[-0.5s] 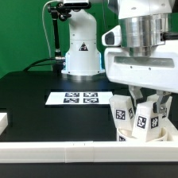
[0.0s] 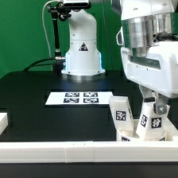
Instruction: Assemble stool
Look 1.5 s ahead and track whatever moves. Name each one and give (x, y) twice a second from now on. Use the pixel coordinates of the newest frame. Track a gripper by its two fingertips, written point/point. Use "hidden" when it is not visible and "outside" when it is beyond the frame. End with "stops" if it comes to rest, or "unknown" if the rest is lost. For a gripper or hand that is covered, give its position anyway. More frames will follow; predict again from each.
white tagged stool leg: (152, 122) (162, 121) (163, 121) (163, 120)
white tagged stool leg: (122, 115) (123, 119) (127, 121) (127, 121)
white tagged stool leg: (152, 111) (142, 111) (138, 110) (137, 110)
gripper: (152, 107)/(160, 112) (164, 107)/(164, 112) (170, 106)/(167, 112) outside

